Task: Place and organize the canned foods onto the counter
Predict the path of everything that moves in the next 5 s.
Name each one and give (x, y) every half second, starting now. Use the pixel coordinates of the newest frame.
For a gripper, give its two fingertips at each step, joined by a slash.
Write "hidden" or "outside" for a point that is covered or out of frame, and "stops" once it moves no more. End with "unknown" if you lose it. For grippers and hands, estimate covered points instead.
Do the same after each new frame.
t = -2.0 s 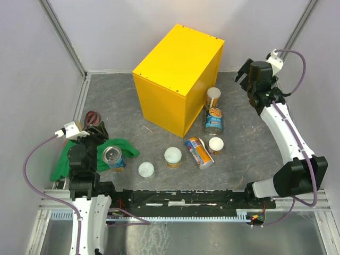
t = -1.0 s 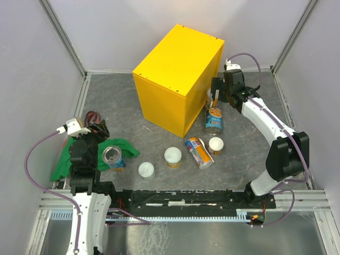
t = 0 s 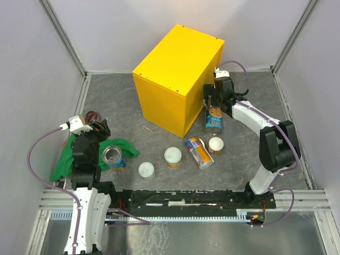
tall orange can with white lid and spoon: (212, 98) (213, 98) (215, 99) (222, 88) (229, 66) (234, 29) (213, 26) (196, 27) (186, 27) stops
robot's left gripper: (94, 124)/(104, 120) (94, 124)/(104, 120) (95, 125)/(105, 121) (95, 125)/(105, 121) (95, 125)/(105, 121) (96, 123)/(106, 120) (96, 118)/(106, 115) (97, 116)/(108, 114) (98, 116)/(108, 114) (98, 115)/(111, 113) (98, 113)/(111, 110)
robot's right gripper: (207, 100)/(224, 99) (209, 98)/(219, 98) (212, 100)/(224, 99) (219, 91)/(232, 89) (229, 63)/(245, 61) (231, 23)/(250, 21) (205, 22)/(221, 19) (189, 23)/(204, 19) (179, 23)/(194, 19) (177, 13)/(198, 8) (189, 6)/(207, 2)

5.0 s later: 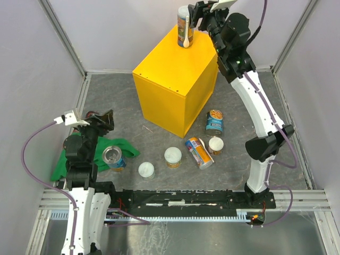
robot's left gripper: (98, 113)/(111, 110) (98, 116)/(109, 112) (100, 118)/(109, 113) (100, 117)/(109, 113) (100, 117)/(110, 113) (100, 117)/(109, 113) (104, 119)/(111, 114) (103, 119)/(111, 112) (103, 118)/(111, 111) (102, 117)/(110, 111) (101, 117)/(109, 110)
robot's right gripper: (189, 6)/(207, 2) (193, 22)/(193, 22) (187, 29)/(187, 29) (185, 30)/(185, 30) (182, 31)/(184, 30) (186, 45)/(200, 41) (200, 83)/(216, 79) (202, 127)/(216, 122) (199, 148)/(213, 142) (197, 161)/(212, 155) (197, 166)/(212, 159)

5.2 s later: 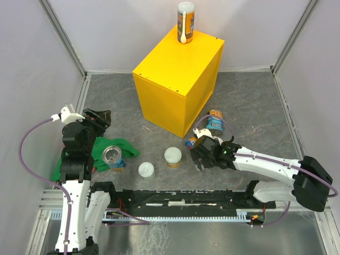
tall orange can with white lid and spoon: (198, 152) (197, 152) (195, 151) (196, 149) (197, 148) (197, 148) (197, 148) (198, 149) (200, 148) (202, 146) (204, 146)
robot's right gripper: (198, 166)/(213, 159) (197, 166)/(212, 159) (199, 158)/(207, 154) (195, 159)/(210, 150) (200, 164)/(216, 156) (199, 163)/(215, 157) (196, 161)/(212, 157) (197, 161)/(210, 158) (201, 158)/(214, 155) (202, 154)/(215, 149) (202, 151)/(215, 145)

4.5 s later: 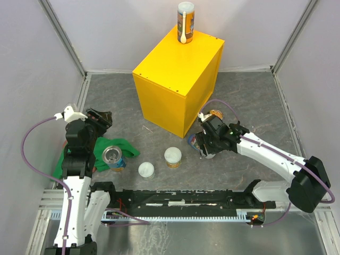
robot's right gripper: (202, 154)/(215, 149) (202, 151)/(215, 145) (202, 149)/(215, 143) (199, 150)/(212, 143) (192, 149)/(208, 140) (195, 151)/(211, 143) (194, 151)/(210, 143) (192, 147)/(207, 138) (192, 148)/(207, 140) (193, 147)/(205, 140) (195, 149)/(207, 142)

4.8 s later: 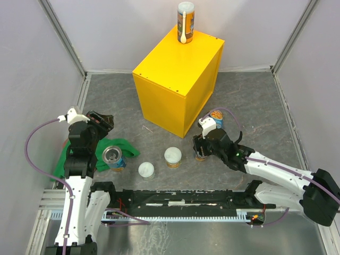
tall orange can with white lid and spoon: (201, 149) (201, 143) (201, 138) (204, 128) (208, 115) (214, 98) (218, 80) (221, 60) (220, 51) (217, 43) (212, 40)
robot's left gripper: (103, 123)/(111, 116) (103, 124)/(112, 117) (103, 125)/(112, 118) (103, 124)/(112, 117) (103, 125)/(112, 118) (104, 125)/(112, 118) (104, 126)/(112, 118) (103, 126)/(112, 118) (103, 128)/(112, 120) (103, 129)/(112, 122) (104, 131)/(113, 123)
robot's right gripper: (194, 147)/(206, 141) (194, 146)/(206, 139) (193, 137)/(206, 129) (197, 128)/(210, 119) (202, 114)/(217, 106) (207, 96)/(223, 89) (211, 78)/(228, 72) (215, 55)/(233, 50) (218, 45)/(237, 40) (210, 41)/(228, 36) (206, 37)/(224, 32)

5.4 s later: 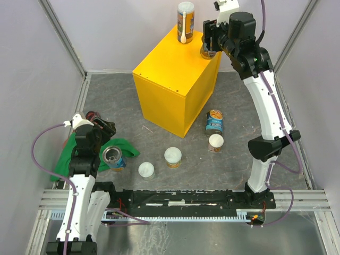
tall orange can with white lid and spoon: (210, 39) (209, 38) (208, 37) (207, 35) (206, 35) (206, 34) (207, 32) (207, 31) stops
robot's right gripper: (204, 37)/(221, 33) (203, 36)/(220, 31) (201, 33)/(220, 28) (201, 27)/(222, 22) (200, 27)/(222, 22) (201, 30)/(220, 25) (202, 32)/(218, 28) (203, 30)/(218, 26) (199, 39)/(217, 35) (205, 39)/(224, 35) (213, 61)/(232, 59)

